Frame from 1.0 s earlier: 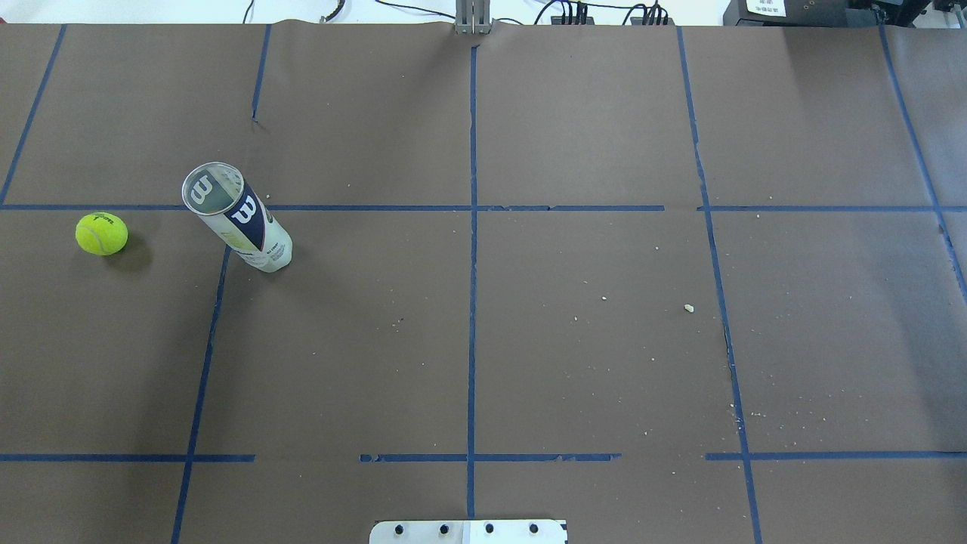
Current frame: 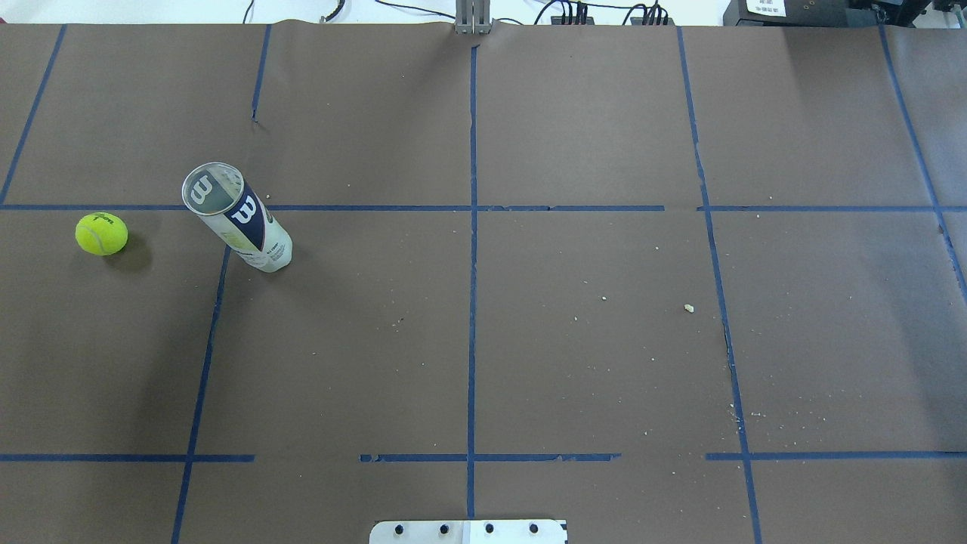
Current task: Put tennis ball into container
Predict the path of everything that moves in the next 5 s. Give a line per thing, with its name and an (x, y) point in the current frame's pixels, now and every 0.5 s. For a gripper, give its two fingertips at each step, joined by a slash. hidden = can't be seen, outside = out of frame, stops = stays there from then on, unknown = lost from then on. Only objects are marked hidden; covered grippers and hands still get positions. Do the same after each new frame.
yellow tennis ball: (101, 233) (101, 233) (101, 233) (101, 233) (101, 233) (101, 233) (101, 233) (99, 230) (82, 205) (65, 180) (88, 150)
robot's left gripper: outside outside outside/(47, 171) (52, 200)/(109, 201) (56, 208)/(112, 210) (59, 210)/(114, 212) (65, 217)/(120, 219) (75, 233)/(129, 236) (80, 238)/(126, 241) (76, 211)/(116, 213) (37, 123)/(88, 121)

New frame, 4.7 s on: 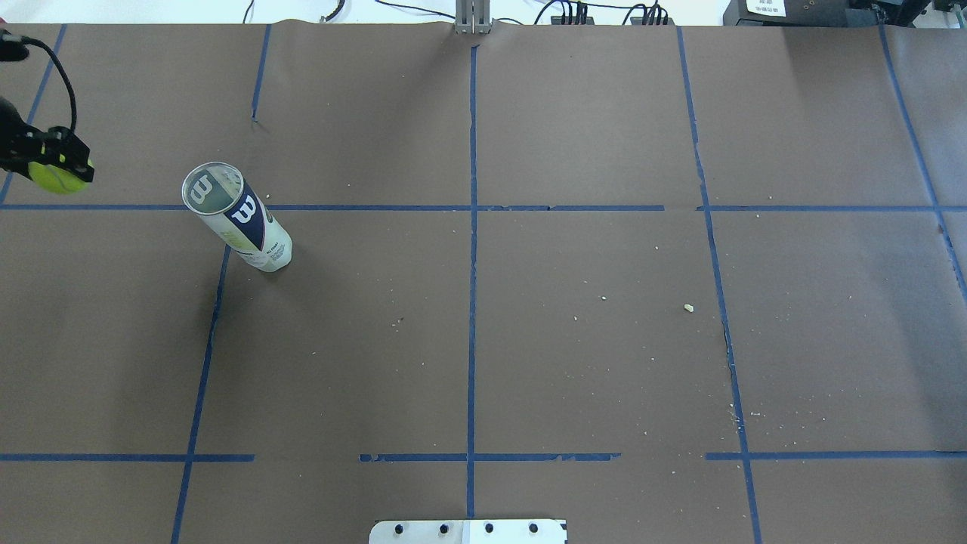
yellow tennis ball: (59, 171) (105, 138) (151, 110) (190, 144) (197, 157) (200, 164) (201, 169) (220, 198) stops
robot's left gripper: (45, 175)/(90, 175) (52, 102)/(104, 97) (138, 128)/(188, 118) (175, 161)/(224, 152) (184, 173)/(232, 166) (183, 177)/(231, 170) (183, 183)/(231, 175) (174, 189)/(242, 179) (170, 186)/(240, 177) (105, 165)/(176, 165) outside

